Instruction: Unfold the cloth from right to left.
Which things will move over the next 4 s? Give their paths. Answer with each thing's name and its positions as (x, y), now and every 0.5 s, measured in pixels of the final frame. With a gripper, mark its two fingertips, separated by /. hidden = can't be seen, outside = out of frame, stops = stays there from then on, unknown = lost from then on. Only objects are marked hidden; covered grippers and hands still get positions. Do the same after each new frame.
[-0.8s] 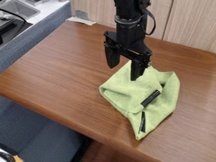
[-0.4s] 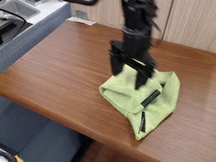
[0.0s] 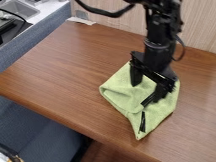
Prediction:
green cloth with black tape: (142, 94) (142, 94) (142, 94) (140, 93) (136, 90) (133, 87) (129, 84) (122, 84) (120, 84)
black robot gripper: (135, 85)/(156, 101) (138, 90)/(158, 107) (140, 93)/(153, 106) (142, 100)/(146, 103) (128, 87)/(131, 87) (111, 68)/(113, 68) (93, 50)/(96, 50) (76, 57)/(79, 57) (64, 56)/(77, 58)

